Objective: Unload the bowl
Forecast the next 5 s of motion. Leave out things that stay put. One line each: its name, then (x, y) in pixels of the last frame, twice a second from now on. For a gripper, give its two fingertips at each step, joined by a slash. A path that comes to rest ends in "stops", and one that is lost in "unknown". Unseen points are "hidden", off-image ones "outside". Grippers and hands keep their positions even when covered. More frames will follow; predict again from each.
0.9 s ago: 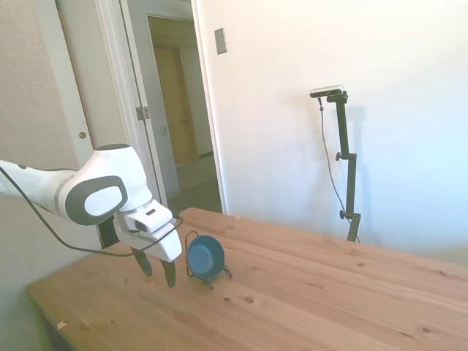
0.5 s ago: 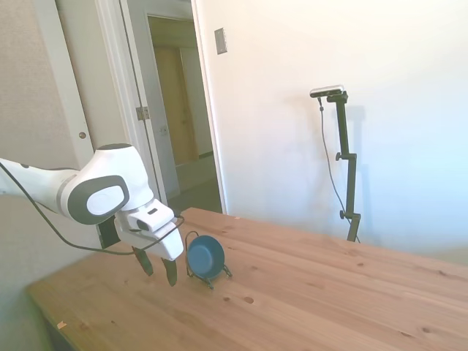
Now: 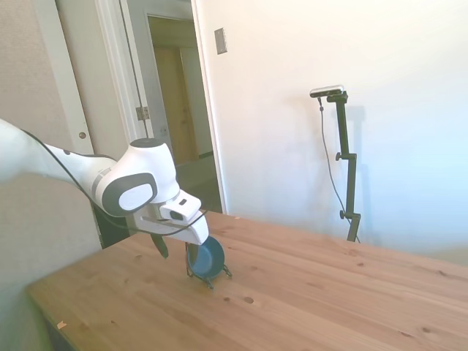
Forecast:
blue bowl: (205, 257) (205, 257) (205, 257) (205, 257) (205, 257) (204, 258) (205, 254) (191, 263) (176, 272) (179, 288) (180, 298)
gripper: (192, 263)/(168, 255) (200, 257)/(173, 254) (197, 259)/(171, 256) (199, 259)/(173, 256) (194, 258)/(174, 256) (187, 258)/(181, 257) (186, 254)/(186, 254) (179, 246)/(179, 246) (155, 268)/(155, 268) (156, 295)/(156, 295) (160, 296)/(160, 296)

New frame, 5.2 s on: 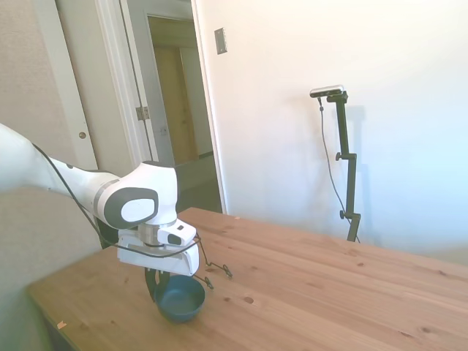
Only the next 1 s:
gripper: (158, 298)/(158, 298) (161, 305)/(149, 302) (169, 287)/(148, 280)

